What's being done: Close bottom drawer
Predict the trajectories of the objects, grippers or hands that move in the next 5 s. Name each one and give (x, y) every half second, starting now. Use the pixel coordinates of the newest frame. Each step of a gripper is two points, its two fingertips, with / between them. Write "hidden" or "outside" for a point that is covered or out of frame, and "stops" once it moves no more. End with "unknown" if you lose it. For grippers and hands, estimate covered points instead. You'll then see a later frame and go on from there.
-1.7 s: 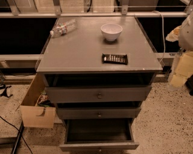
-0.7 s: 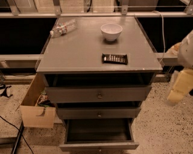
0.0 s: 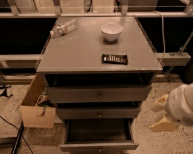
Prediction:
robot gripper with yellow fingers: (151, 108)/(149, 127) (146, 122)/(144, 130) (143, 130)/(142, 134) (141, 137)/(140, 141) (136, 150)/(136, 153) outside outside outside outside outside outside

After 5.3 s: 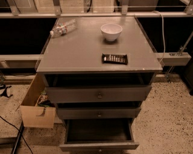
gray bottom drawer: (99, 134) (99, 134) (99, 134) (99, 134) (99, 134) (99, 134) (99, 134) (99, 131) (99, 128) (99, 126) (99, 126)
robot gripper with yellow fingers: outside (115, 153)/(115, 153) (115, 153)/(114, 153) (112, 153)/(111, 153) (109, 151)/(109, 153) (109, 149)/(108, 151) (108, 148)/(107, 150) (106, 145)/(105, 147) (104, 141)/(103, 143) (102, 139)/(102, 141) (102, 138)/(101, 140)

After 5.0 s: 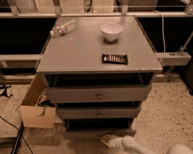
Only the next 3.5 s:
gray bottom drawer: (99, 126) (99, 124) (99, 122) stops
robot gripper with yellow fingers: (102, 138)/(101, 140) (101, 135)/(101, 137) (100, 132)/(100, 134) (99, 130)/(99, 132) (98, 130)/(98, 132) (100, 131)/(100, 133) (103, 135)/(103, 137) (104, 137)/(104, 139)

